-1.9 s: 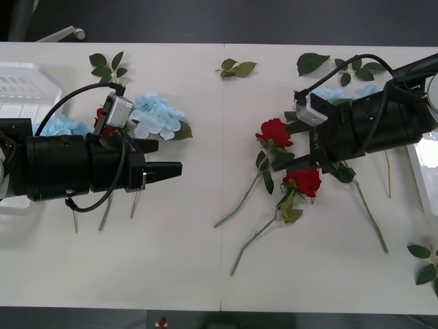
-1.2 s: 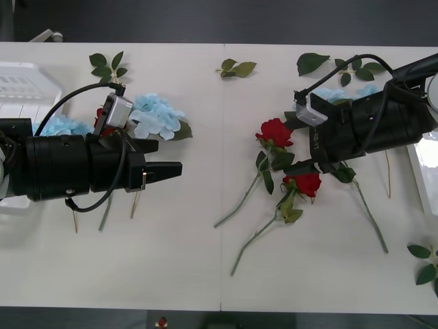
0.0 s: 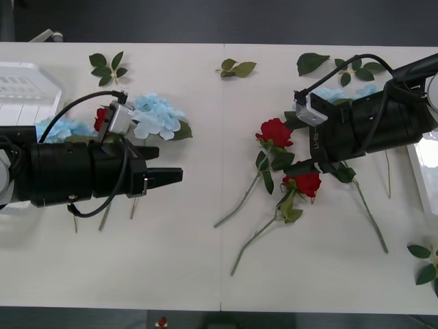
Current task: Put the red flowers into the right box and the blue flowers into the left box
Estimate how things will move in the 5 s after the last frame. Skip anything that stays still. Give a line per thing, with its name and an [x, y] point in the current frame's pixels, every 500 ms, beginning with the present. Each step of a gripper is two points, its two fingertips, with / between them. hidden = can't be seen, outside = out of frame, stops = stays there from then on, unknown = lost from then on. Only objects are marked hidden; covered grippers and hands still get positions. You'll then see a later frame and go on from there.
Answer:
blue hydrangea: [385, 123] [385, 123] [385, 123] [385, 123] [385, 123] [384, 123] [377, 124] [370, 105] [360, 56] [285, 37] [195, 38]
blue hydrangea: [64, 152] [64, 152] [64, 152] [64, 152] [64, 152] [63, 152] [64, 152] [68, 154] [76, 154] [81, 147] [66, 136]
robot's left gripper: [180, 173]/[160, 153] [139, 126]/[124, 118] [61, 142]/[31, 145] [86, 158]/[52, 165] [103, 158]/[69, 164] [81, 147]/[47, 155] [60, 148]/[25, 157] [78, 150]/[43, 156] [80, 157]/[61, 161] [72, 157]/[71, 157] [47, 134]/[46, 134]
robot's right gripper: [285, 168]/[285, 129] [291, 179]/[290, 141] [354, 129]/[382, 124] [386, 128]/[422, 128] [367, 138]/[402, 136] [355, 145]/[387, 145] [369, 144]/[373, 144] [366, 129]/[366, 129] [365, 83]/[365, 83] [287, 57]/[287, 57] [197, 64]/[197, 64]

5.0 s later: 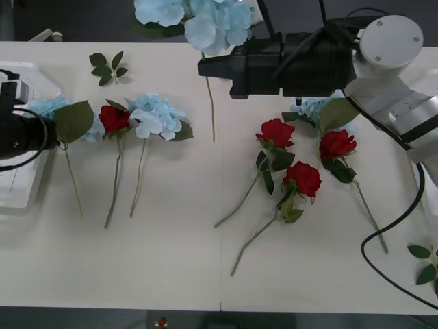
blue hydrangea: [195, 38] [137, 44] [109, 47] [102, 49] [99, 47] [99, 45] [97, 43] hidden hidden hidden [2, 115]
blue hydrangea: [66, 136] [46, 119] [52, 122] [77, 139] [86, 145] stops
robot's left gripper: [47, 134]/[46, 134] outside [44, 122]/[33, 121] [91, 145]/[63, 136] [139, 163]/[130, 146] [182, 140]/[173, 122] [175, 127]/[175, 127] [171, 126]/[171, 126] [77, 98]/[77, 98] outside outside
robot's right gripper: [197, 64]/[197, 64] [150, 64]/[150, 64] [119, 76]/[119, 76] [119, 74]/[119, 74] [119, 74]/[119, 73] [117, 72]/[117, 72] [117, 72]/[117, 72] [114, 82]/[122, 72] [169, 89]/[181, 61] [298, 141]/[316, 120] [358, 170]/[382, 147]

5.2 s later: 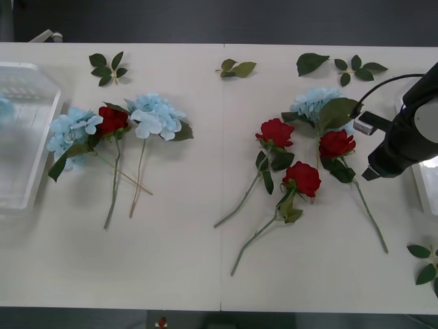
blue hydrangea: [86, 145] [86, 145] [86, 145] [87, 145] [87, 145] [87, 145] [89, 144] [84, 146] [72, 152] [73, 162] [76, 175]
red rose: [348, 174] [348, 174] [349, 173] [355, 169] hidden hidden hidden hidden [436, 114] stops
robot's left gripper: outside outside [83, 162]/[60, 151] [93, 174]/[67, 165] [89, 170]/[60, 165] [97, 159]/[67, 154] [93, 162]/[82, 161] [94, 168]/[94, 168] [57, 167]/[57, 167] [65, 166]/[56, 166] [73, 163]/[55, 163]
robot's right gripper: [367, 175]/[390, 150] [349, 180]/[372, 157] [349, 178]/[362, 164] [357, 171]/[358, 171] [398, 132]/[398, 132] outside outside outside [413, 112]/outside [334, 118]/[374, 120] [295, 129]/[331, 131]

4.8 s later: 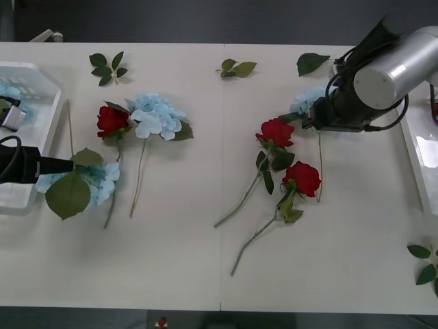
blue hydrangea: [323, 123] [323, 123] [320, 120] [316, 116] [283, 98] [230, 71] [177, 44] [168, 45] [169, 46] [157, 47] [153, 45]
robot's left gripper: [72, 166]/[53, 166] [77, 160]/[56, 159] [67, 180]/[54, 178] [70, 175]/[63, 195] [41, 147]/[55, 190] [31, 128]/[49, 174] [27, 119]/[50, 161] [42, 140]/[60, 180] [6, 115]/[20, 149] [84, 144]/[79, 130] [179, 145]/[164, 122]
robot's right gripper: [304, 126]/[340, 128] [295, 134]/[329, 137] [298, 140]/[321, 142] [309, 140]/[309, 140] [315, 102]/[316, 102] [270, 67]/[270, 67] [190, 63]/[190, 63] [181, 64]/[181, 64] [183, 65]/[183, 65] [172, 67]/[172, 66] [164, 63]/[164, 62]

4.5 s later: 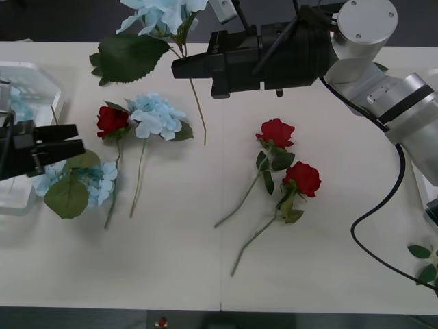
blue hydrangea: [157, 47] [153, 45] [148, 44] [140, 41] [118, 31] [26, 50] hidden hidden hidden [2, 110] [2, 110]
robot's left gripper: [84, 144]/[79, 130] [179, 145]/[164, 122] [215, 134]/[198, 111] [211, 121]/[210, 120] [197, 111]/[197, 111] [86, 101]/[86, 101] outside outside outside outside [32, 150]/[36, 188]
robot's right gripper: [172, 67]/[172, 66] [164, 63]/[164, 62] [162, 61]/[163, 61] [162, 60]/[162, 60] [159, 73]/[165, 60] [190, 83]/[195, 61] [296, 138]/[296, 112] [285, 164]/[309, 168] [281, 178]/[312, 196] [280, 191]/[308, 208] [278, 195]/[304, 210]

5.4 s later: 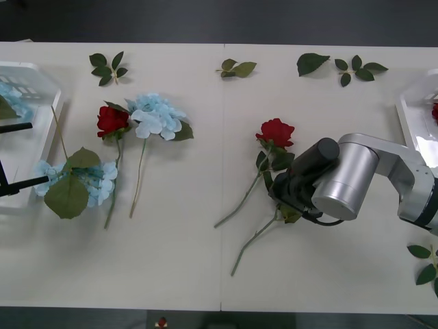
blue hydrangea: [75, 175] [75, 175] [75, 175] [80, 179] [62, 146] [31, 97] [12, 67] hidden hidden hidden [4, 161]
red rose: [284, 206] [283, 207] [294, 186] [394, 117] hidden hidden hidden hidden [430, 123] stops
robot's left gripper: [33, 129]/[47, 174] [50, 128]/[62, 171] [74, 145]/[83, 185] [100, 156]/[102, 169] [91, 148]/[91, 149] [57, 89]/[57, 89] outside outside outside outside outside
robot's right gripper: [272, 194]/[297, 209] [282, 201]/[284, 202] [283, 187]/[284, 187] [386, 112]/[386, 112] outside outside outside [367, 108]/[400, 99] [279, 113]/[314, 131] [239, 134]/[271, 154] [252, 149]/[282, 166]

